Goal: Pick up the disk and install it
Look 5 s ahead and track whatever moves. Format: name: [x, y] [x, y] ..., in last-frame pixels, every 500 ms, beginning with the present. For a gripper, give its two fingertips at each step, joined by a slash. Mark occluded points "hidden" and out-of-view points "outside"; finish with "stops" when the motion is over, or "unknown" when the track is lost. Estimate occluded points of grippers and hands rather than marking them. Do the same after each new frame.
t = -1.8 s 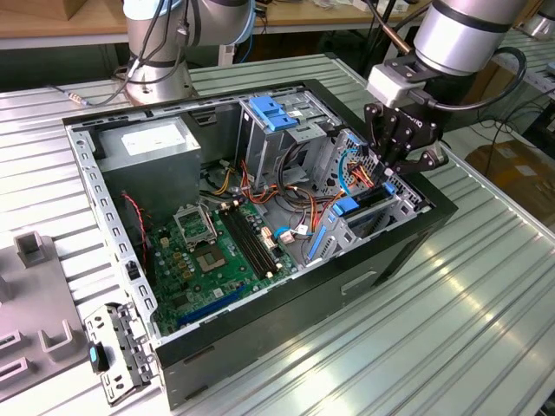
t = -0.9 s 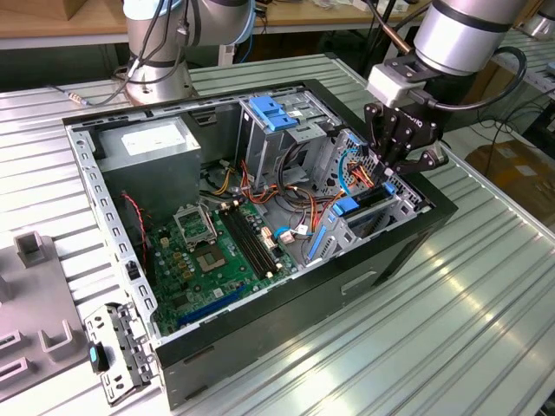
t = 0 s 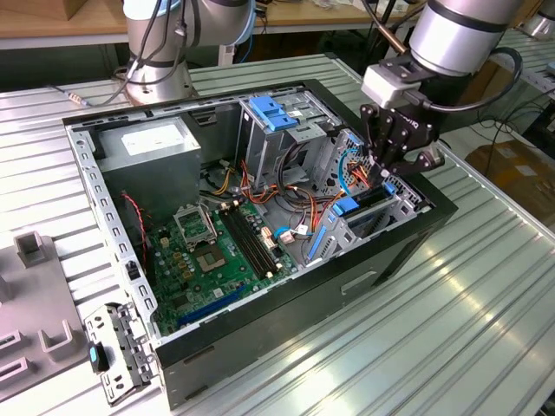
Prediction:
gripper: [376, 179]/[376, 180] [371, 182]/[372, 182] [373, 179]/[373, 179] [377, 171]/[377, 171] [376, 162]/[376, 163] [372, 154]/[372, 154] [367, 148]/[368, 148] [364, 144]/[365, 144] [365, 141]/[365, 142] [361, 137]/[361, 137] [361, 137]/[361, 137]

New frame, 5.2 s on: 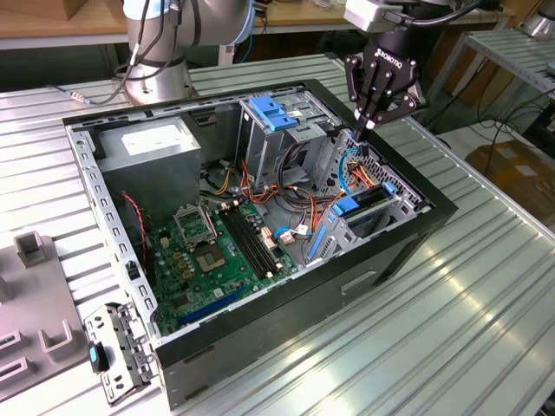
gripper: [361, 137]/[361, 137] [361, 137]/[361, 137] [361, 137]/[361, 137] [362, 138]/[364, 140] [364, 142]/[372, 147] [363, 142]/[370, 147] [362, 146]/[370, 150] [365, 150]/[373, 154] [364, 156]/[371, 160] [366, 161]/[369, 162] [366, 162]/[369, 164]

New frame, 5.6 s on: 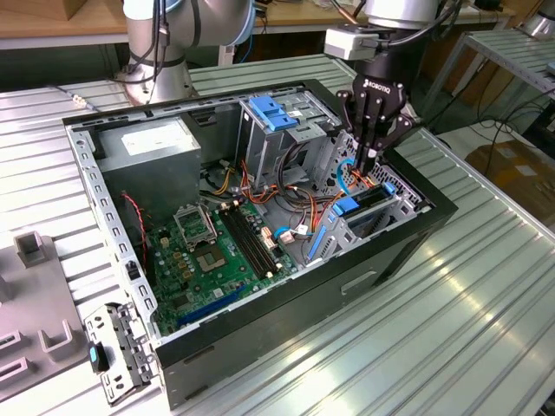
gripper: [363, 166]/[366, 168] [364, 170]/[367, 172] [369, 179]/[372, 181] [372, 185]/[375, 188] [367, 184]/[370, 186] stops

